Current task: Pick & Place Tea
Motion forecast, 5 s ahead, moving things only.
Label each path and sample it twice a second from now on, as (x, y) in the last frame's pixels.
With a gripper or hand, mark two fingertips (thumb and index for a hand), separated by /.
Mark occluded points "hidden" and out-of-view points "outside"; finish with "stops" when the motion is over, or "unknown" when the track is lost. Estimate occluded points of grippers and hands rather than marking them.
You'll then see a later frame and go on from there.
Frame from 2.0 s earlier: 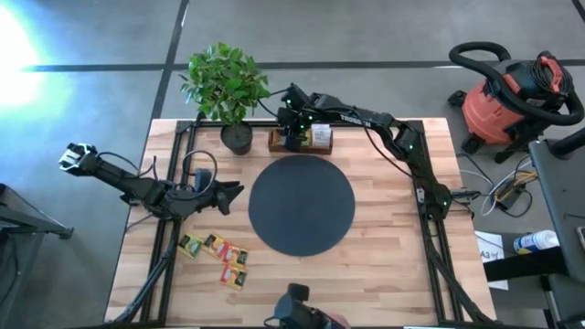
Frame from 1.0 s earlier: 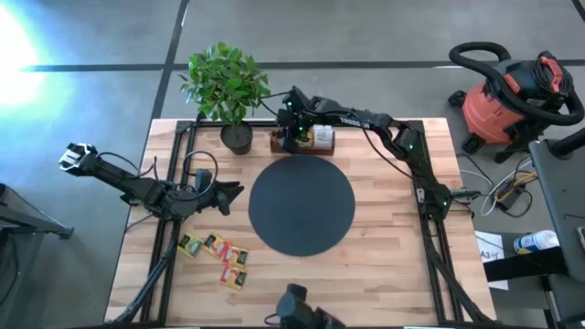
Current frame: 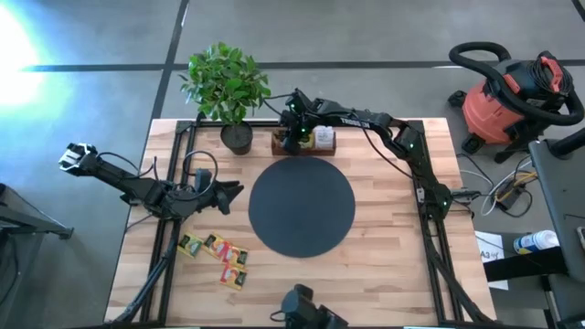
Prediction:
yellow and red tea packet: (233, 277) (233, 277) (233, 277) (233, 277) (233, 277) (233, 277) (233, 277) (233, 277) (233, 274) (239, 257) (247, 238)
robot's left gripper: (240, 183)/(243, 186) (240, 183)/(243, 186) (240, 183)/(243, 186) (240, 183)/(243, 186) (240, 183)/(243, 186) (239, 182)/(243, 184) (240, 187)/(244, 190) (230, 242)/(234, 245) (227, 271)/(230, 277) (242, 266)/(245, 271) (247, 236)/(252, 240)
robot's right gripper: (281, 141)/(281, 141) (278, 141)/(278, 141) (279, 141)/(279, 141) (276, 142)/(276, 142) (274, 141)/(274, 141) (277, 144)/(279, 140) (270, 143)/(271, 138) (274, 188)/(273, 182) (276, 215)/(275, 210) (276, 225)/(275, 220) (269, 228)/(270, 224)

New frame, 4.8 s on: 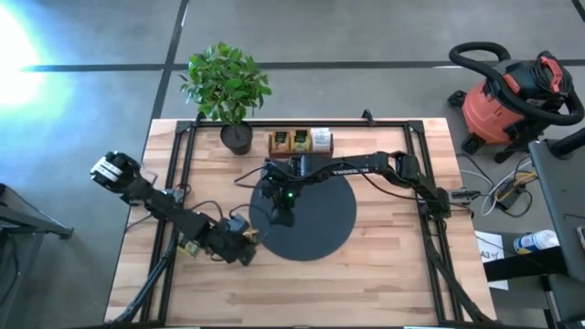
yellow and red tea packet: (247, 238) (247, 239) (253, 238) (264, 236) (269, 234) (269, 232) (270, 230) (270, 228) (271, 226) stops
robot's left gripper: (250, 241)/(254, 246) (242, 244)/(247, 248) (244, 248)/(248, 252) (257, 243)/(262, 247) (264, 239)/(269, 242) (265, 238)/(269, 242) (265, 239)/(269, 243) (265, 233)/(270, 236) (265, 233)/(270, 236) (266, 231)/(270, 234) (269, 229)/(273, 232)
robot's right gripper: (272, 224)/(273, 219) (264, 232)/(266, 229) (274, 236)/(277, 233) (274, 233)/(278, 230) (274, 232)/(277, 229) (268, 225)/(268, 224) (274, 221)/(274, 221) (276, 225)/(279, 222) (276, 223)/(280, 219) (274, 222)/(278, 217) (272, 224)/(275, 220)

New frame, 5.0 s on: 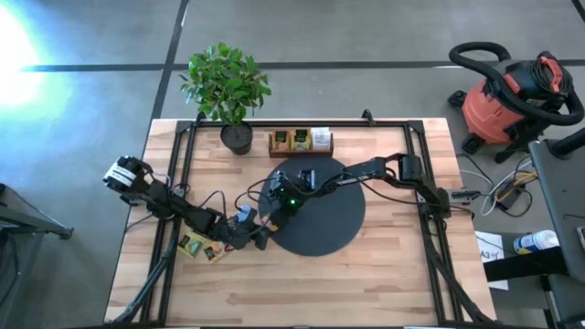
yellow and red tea packet: (271, 223) (271, 214) (276, 182) (282, 139) stops
yellow and red tea packet: (216, 250) (216, 250) (216, 250) (216, 250) (216, 250) (216, 250) (216, 250) (216, 250) (218, 248) (232, 231) (235, 229)
hand on the right: outside outside outside (318, 322)/(311, 314) (314, 323)/(308, 315) (311, 324)/(305, 316) (306, 324)/(303, 315) (294, 318)/(304, 306) outside outside outside
robot's left gripper: (268, 229)/(273, 232) (270, 228)/(274, 231) (270, 223)/(274, 226) (269, 213)/(274, 215) (269, 210)/(274, 212) (269, 209)/(273, 210) (269, 209)/(273, 210) (269, 209)/(273, 210) (254, 224)/(259, 225) (239, 249)/(244, 252) (226, 242)/(232, 244)
robot's right gripper: (272, 224)/(275, 220) (273, 221)/(274, 221) (286, 173)/(286, 173) (288, 136)/(288, 136) (287, 138)/(287, 138) (288, 142)/(288, 142) (283, 148)/(283, 147) (280, 140)/(280, 132) (281, 156)/(281, 149) (270, 196)/(270, 190) (253, 210)/(255, 205)

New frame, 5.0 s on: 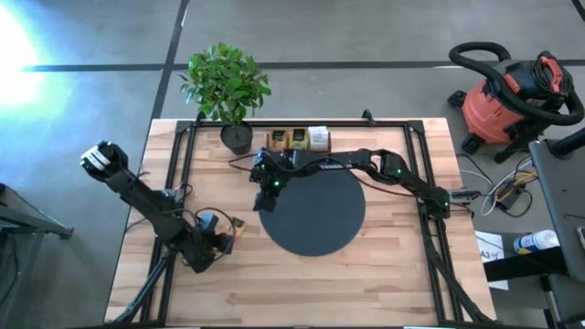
yellow and red tea packet: (235, 229) (239, 227) (246, 226) (252, 226) (257, 226) (260, 227) (262, 226) (272, 185) (279, 143) stops
hand on the right: outside outside outside outside outside outside outside outside (325, 323)/(316, 314) (317, 317)/(310, 310) (314, 318)/(307, 311)
robot's left gripper: (226, 241)/(232, 242) (228, 233)/(234, 234) (237, 226)/(242, 226) (241, 228)/(247, 228) (248, 231)/(253, 233) (250, 234)/(255, 235) (253, 232)/(258, 233) (259, 226)/(264, 227) (260, 216)/(264, 218) stops
robot's right gripper: (254, 210)/(256, 205) (249, 212)/(252, 208) (254, 219)/(258, 216) (267, 222)/(272, 218) (263, 214)/(267, 209) (260, 221)/(265, 216) (265, 225)/(267, 223) (268, 199)/(268, 199) (286, 129)/(286, 129) (284, 135)/(284, 135) (286, 138)/(286, 137)

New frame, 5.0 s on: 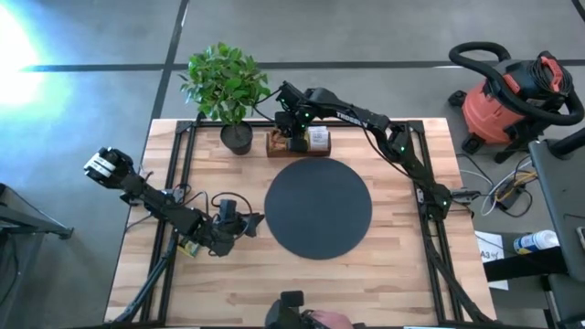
yellow and red tea packet: hidden hidden hidden (229, 230) (227, 231) (230, 228) (235, 223) (238, 220) stops
robot's left gripper: (259, 214)/(264, 215) (259, 214)/(264, 215) (260, 218)/(264, 220) (225, 236)/(232, 238) (215, 239)/(223, 240) (222, 227)/(229, 227) (231, 209)/(236, 209) (227, 223)/(233, 223) (228, 214)/(234, 213) (238, 216)/(243, 215) (236, 231)/(242, 230)
robot's right gripper: (286, 138)/(286, 137) (285, 140)/(285, 140) (282, 131)/(283, 126) (280, 152)/(281, 146) (271, 201)/(271, 197) (265, 229)/(265, 225) (256, 215)/(256, 211) (258, 214)/(258, 210) (257, 220)/(257, 216) (259, 221)/(260, 217) (254, 213)/(255, 210)

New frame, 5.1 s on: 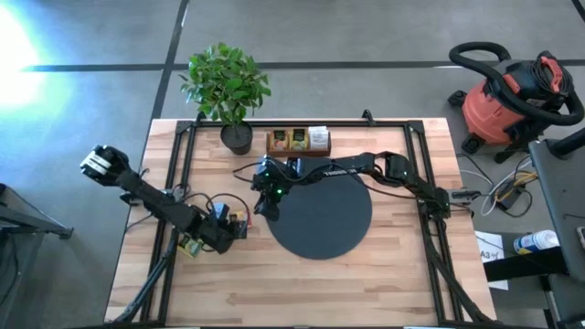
yellow and red tea packet: (239, 220) (241, 219) (241, 217) (240, 216) (241, 216) (243, 217) (247, 218) (253, 218) (257, 217) (259, 216) (258, 184)
robot's left gripper: (235, 230)/(242, 230) (226, 208)/(232, 208) (236, 221)/(242, 221) (237, 222)/(242, 221) (237, 226)/(242, 226) (235, 227)/(240, 229) (242, 224)/(247, 226) (249, 224)/(254, 226) (249, 221)/(254, 223) (251, 219)/(256, 221) (254, 214)/(258, 216)
robot's right gripper: (255, 213)/(255, 210) (253, 213)/(254, 210) (254, 211)/(255, 208) (251, 197)/(253, 195) (246, 193)/(248, 191) (256, 210)/(257, 208) (250, 202)/(252, 200) (256, 211)/(258, 208) (259, 214)/(260, 211) (257, 212)/(257, 212) (257, 197)/(257, 197)

